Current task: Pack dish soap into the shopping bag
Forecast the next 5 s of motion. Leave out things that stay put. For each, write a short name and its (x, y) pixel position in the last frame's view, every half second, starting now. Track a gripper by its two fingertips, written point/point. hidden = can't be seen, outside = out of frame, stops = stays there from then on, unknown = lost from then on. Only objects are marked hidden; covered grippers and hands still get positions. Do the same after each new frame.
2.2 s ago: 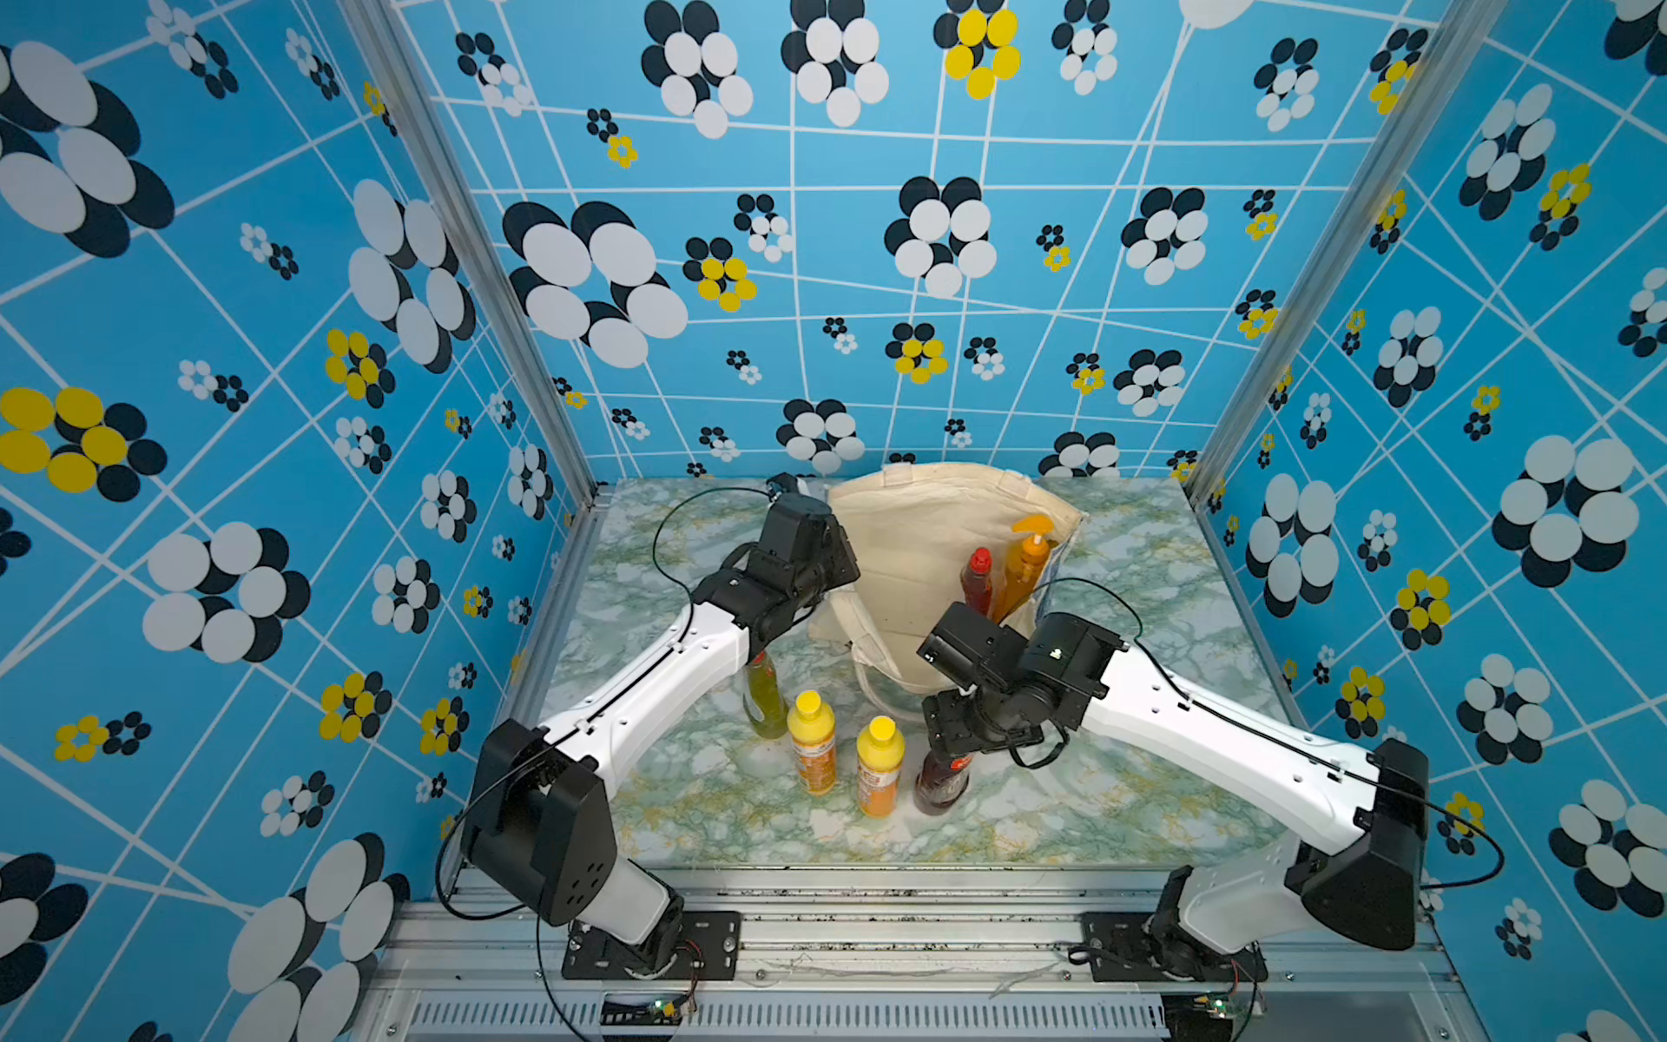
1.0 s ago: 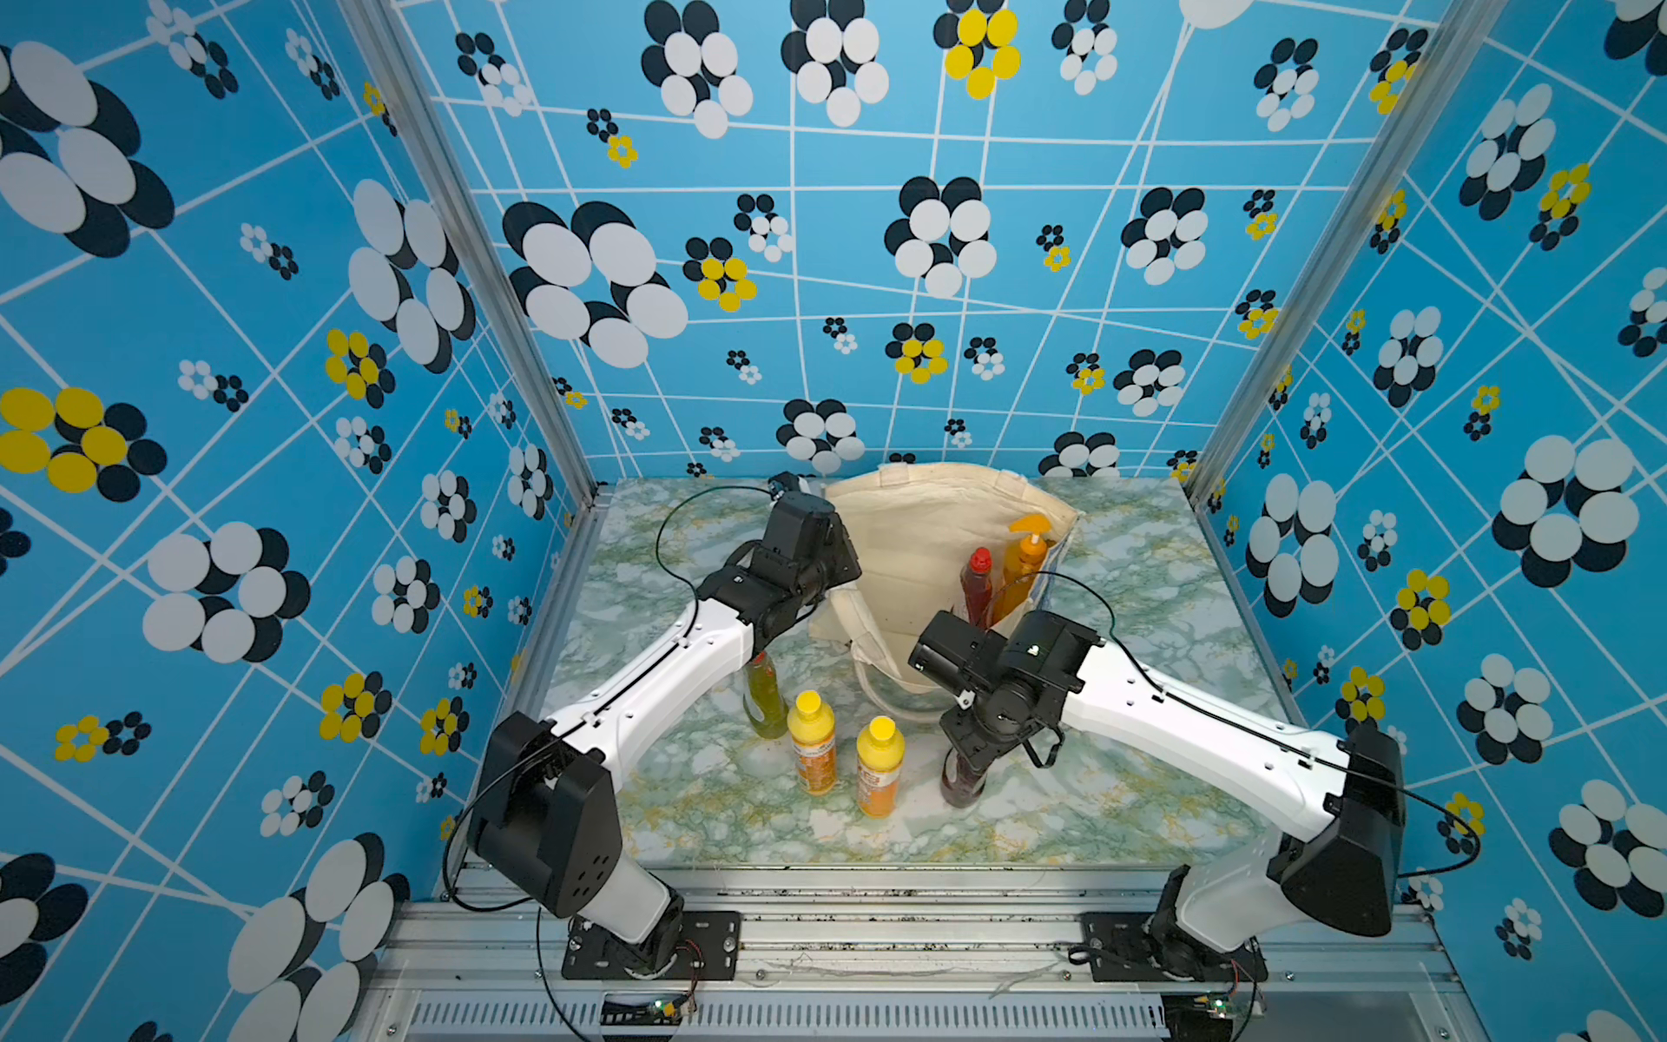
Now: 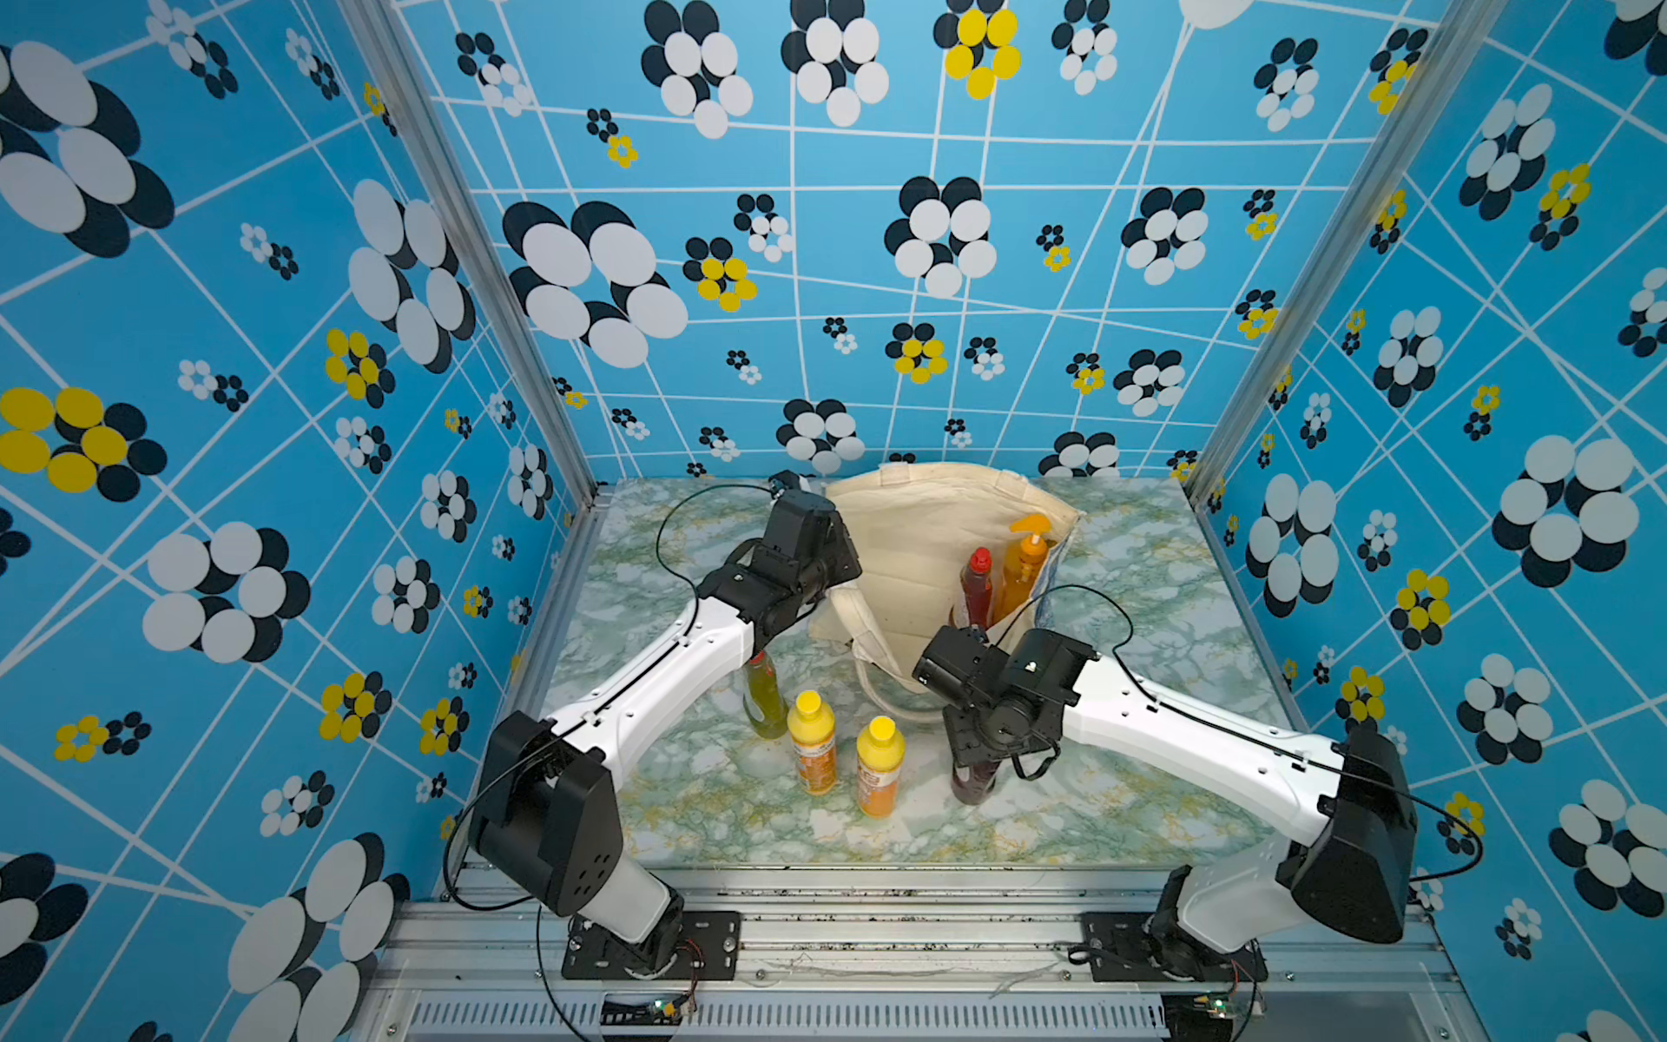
dark red bottle with red cap: (974, 755) (978, 754) (979, 753) (979, 753) (977, 753) (974, 748) (970, 745) (971, 740) (999, 736) (1004, 640) (953, 558)
robot's right gripper: (962, 743)/(1010, 733) (971, 728)/(1004, 721) (967, 729)/(1007, 709) (960, 736)/(1002, 719) (967, 736)/(1005, 718) (960, 731)/(999, 713) (954, 724)/(994, 701) (960, 712)/(984, 698) (980, 716)/(1001, 702) (995, 597)/(1023, 585) (937, 504)/(967, 494)

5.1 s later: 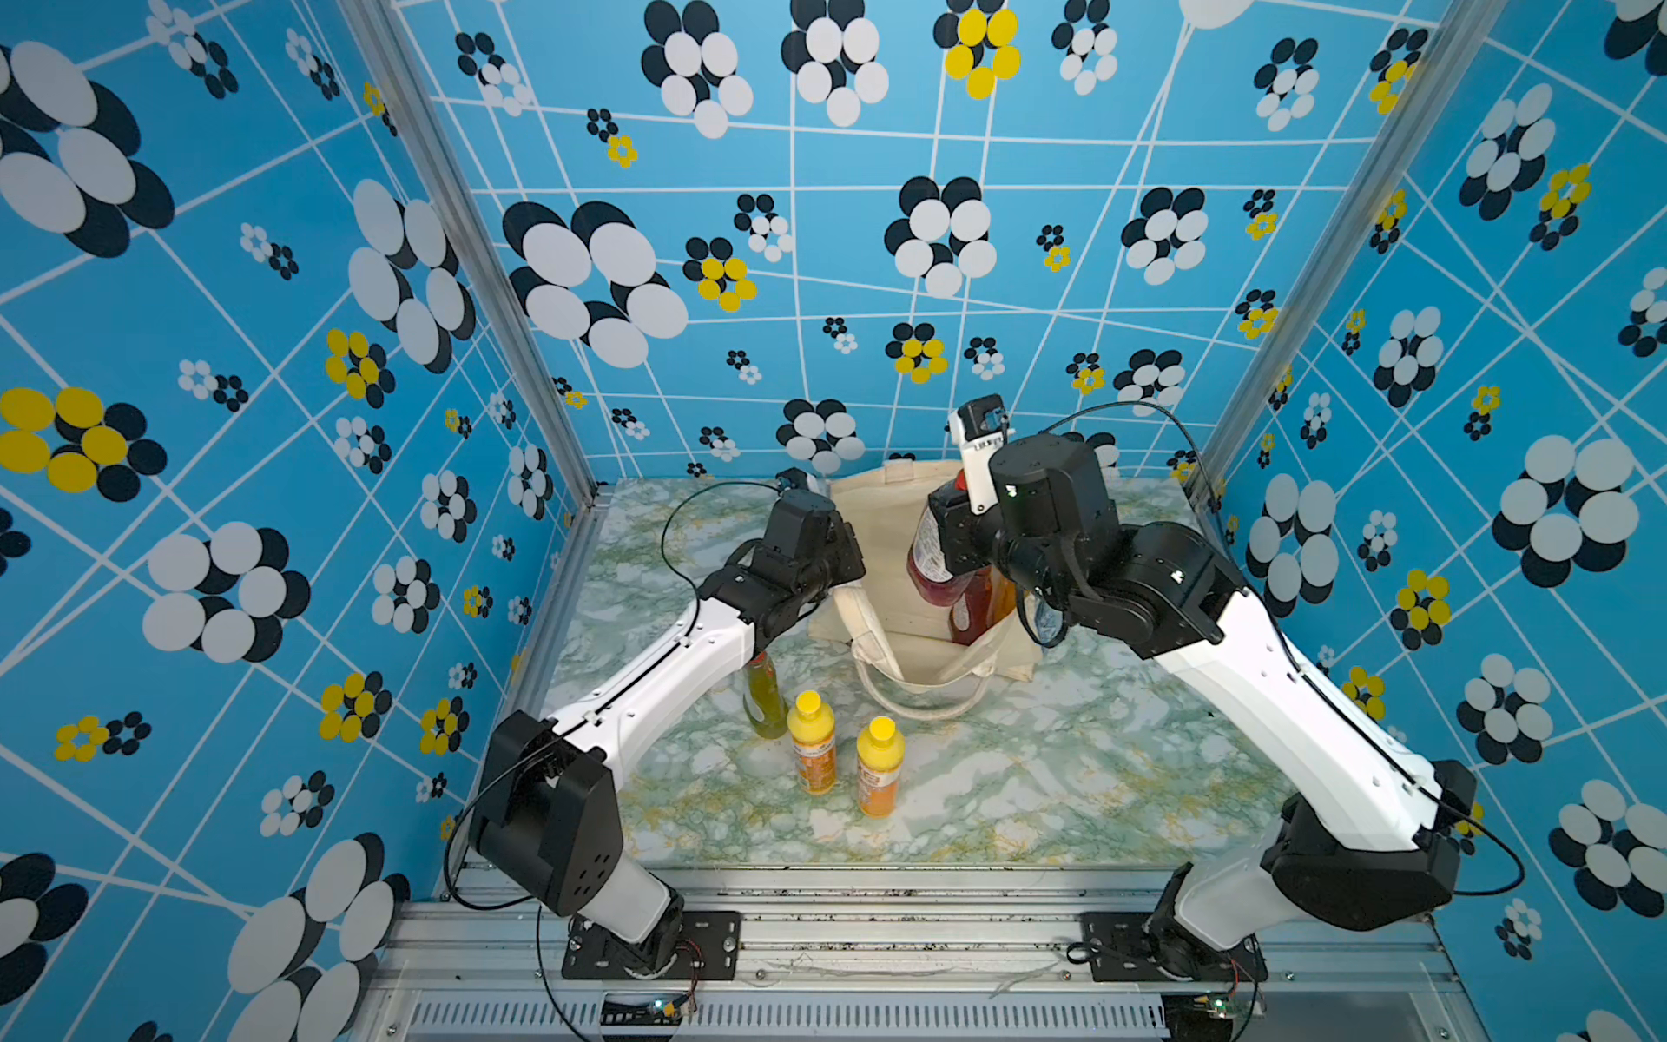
dark red bottle with red cap: (943, 542) (920, 568) (931, 588) stops
robot's right gripper: (932, 499)/(962, 489) (903, 533)/(928, 525) (907, 539)/(931, 535) (921, 554)/(944, 553) (922, 560)/(946, 559) (918, 557)/(958, 556) (918, 528)/(960, 528) (915, 516)/(959, 514) (911, 582)/(946, 564) (895, 702)/(913, 665) (875, 760)/(889, 701)

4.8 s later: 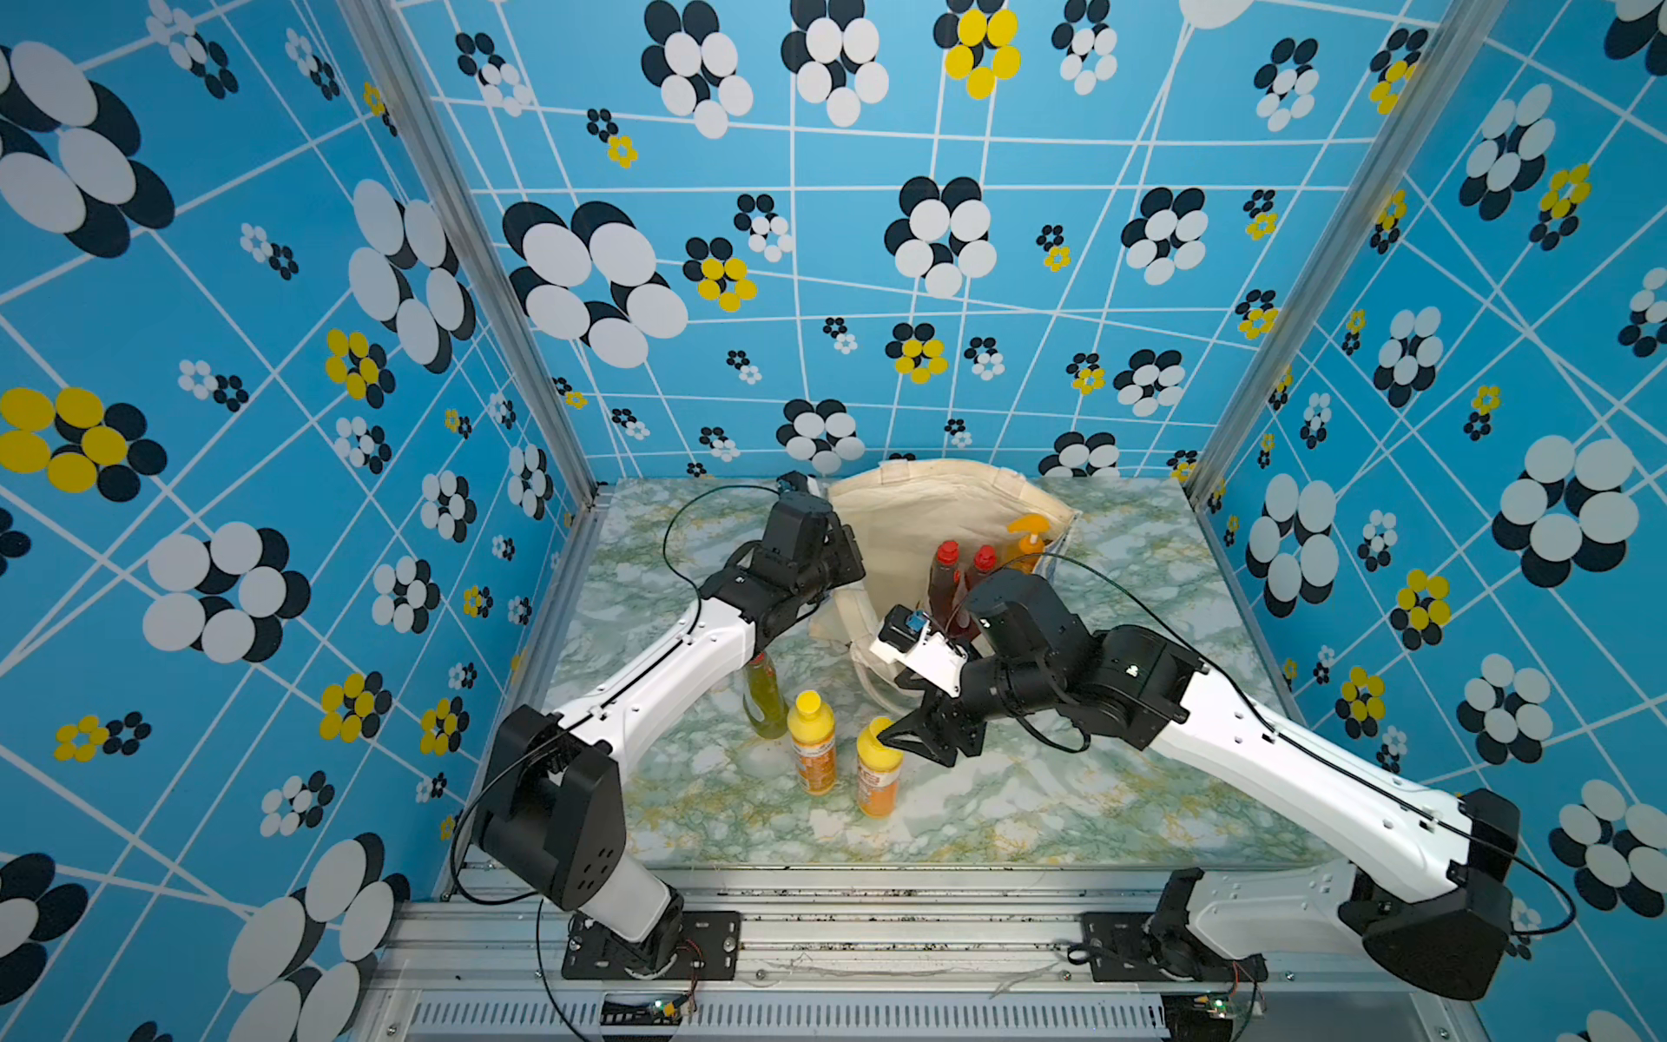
orange bottle with yellow cap: (880, 766) (880, 766) (879, 766) (873, 766) (874, 767) (877, 767) (880, 755) (893, 723) (906, 678) (923, 570) (910, 530)
robot's right gripper: (881, 740)/(897, 687) (871, 776)/(883, 714) (865, 773)/(878, 711) (859, 777)/(871, 719) (862, 781)/(873, 721) (862, 780)/(873, 713) (854, 772)/(864, 713) (862, 755)/(868, 723) (884, 666)/(901, 636) (917, 517)/(946, 493) (889, 494)/(916, 476)

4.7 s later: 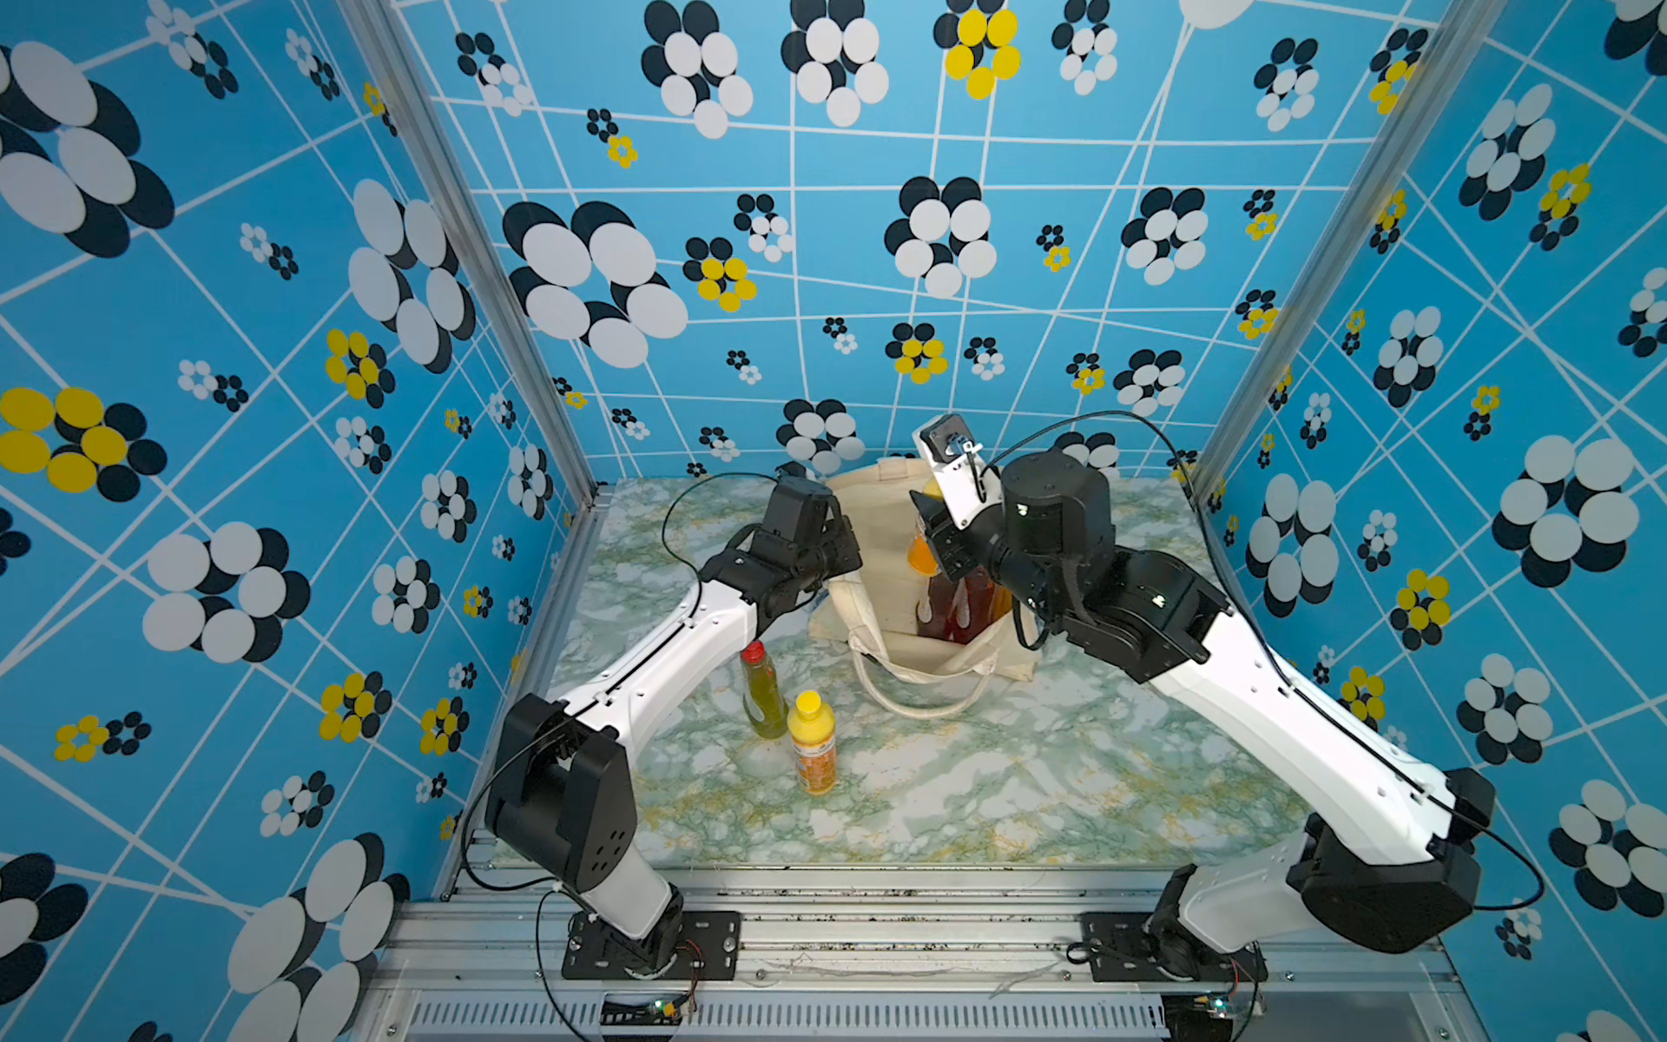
orange bottle with yellow cap: (930, 529) (893, 531) (891, 544) (901, 554) stops
robot's right gripper: (914, 493)/(944, 472) (869, 503)/(895, 486) (866, 518)/(890, 504) (881, 531)/(904, 519) (885, 532)/(908, 522) (887, 529)/(910, 520) (879, 510)/(914, 498) (882, 505)/(918, 493) (895, 473)/(939, 461) (905, 514)/(951, 496) (863, 603)/(894, 564)

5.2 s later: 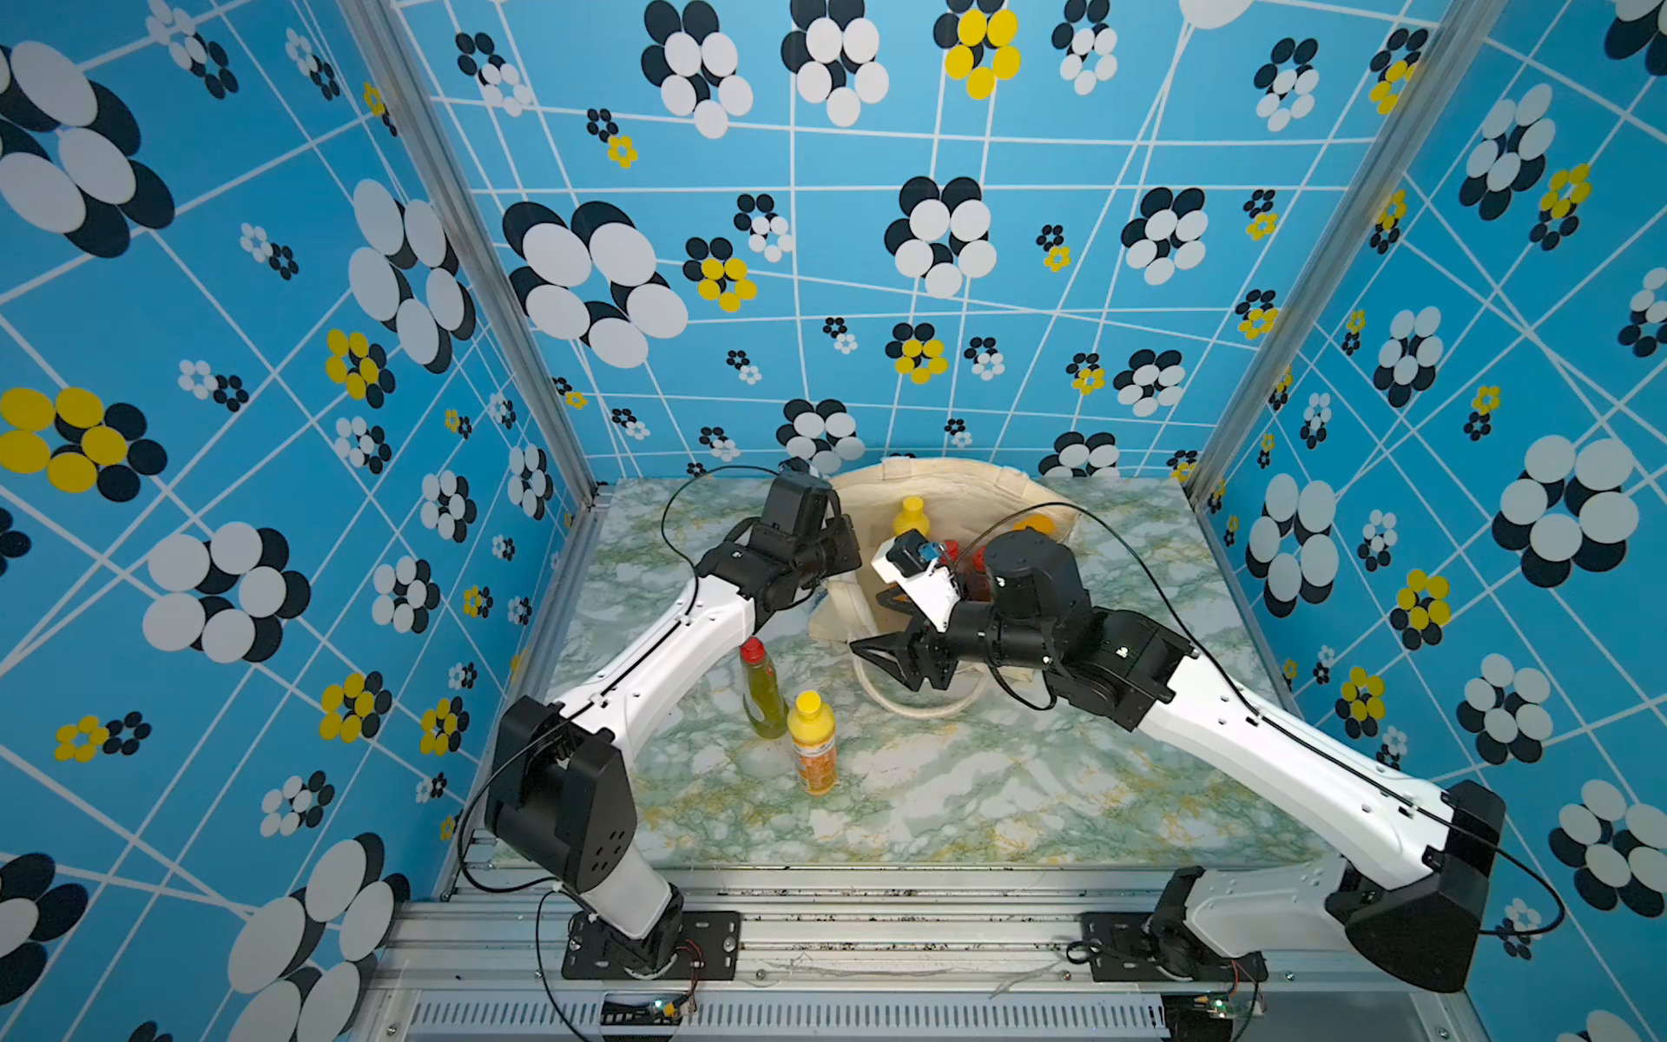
orange bottle with yellow cap: (813, 742) (813, 742) (813, 742) (813, 742) (813, 742) (813, 742) (813, 742) (813, 742) (813, 742) (827, 727) (846, 688)
robot's right gripper: (852, 648)/(877, 602) (828, 715)/(843, 657) (796, 745)/(808, 679) (792, 749)/(803, 685) (792, 745)/(804, 682) (791, 751)/(803, 690) (789, 752)/(799, 691) (789, 757)/(798, 694) (787, 747)/(794, 700) (792, 741)/(798, 705) (822, 691)/(836, 656)

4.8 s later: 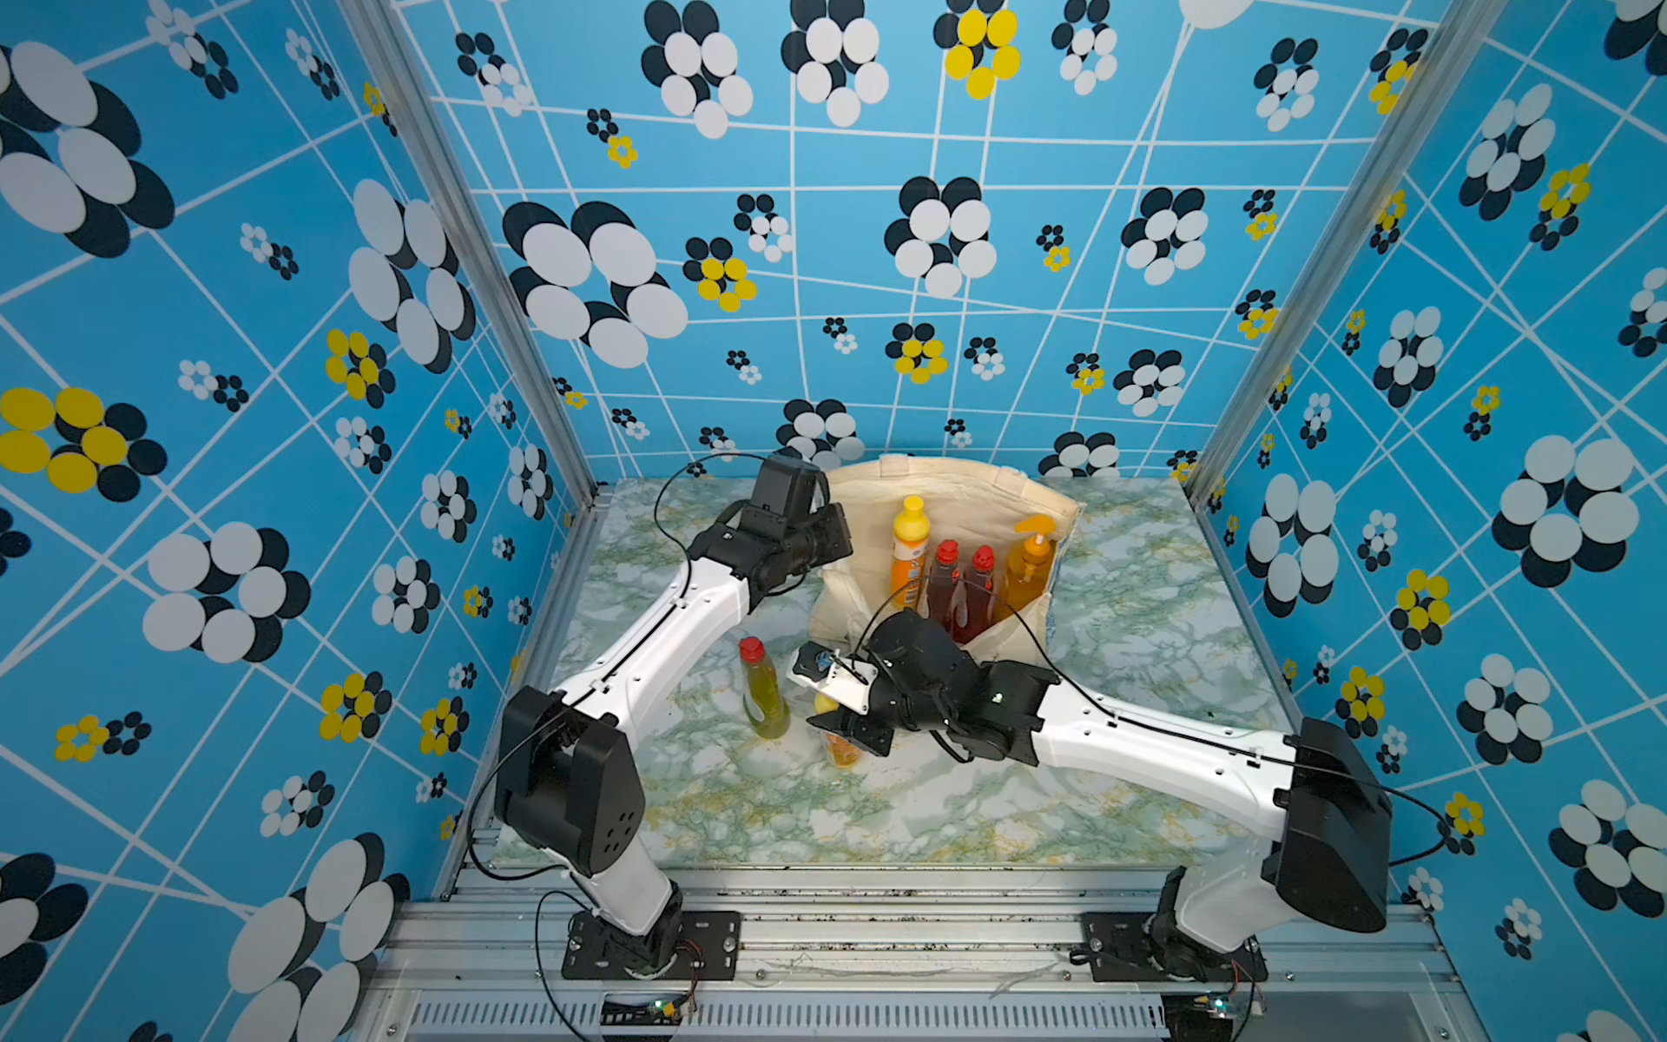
orange bottle with yellow cap: (836, 716) (862, 646) (899, 591) (919, 560) (924, 546) (903, 566) (897, 581) stops
robot's right gripper: (809, 720)/(820, 685) (835, 631)/(855, 598) (872, 567)/(899, 535) (913, 527)/(944, 499) (895, 505)/(923, 483) (867, 534)/(890, 514) (864, 542)/(886, 523) (864, 549)/(885, 530) (865, 556)/(886, 539) (867, 557)/(889, 540) (866, 541)/(899, 517)

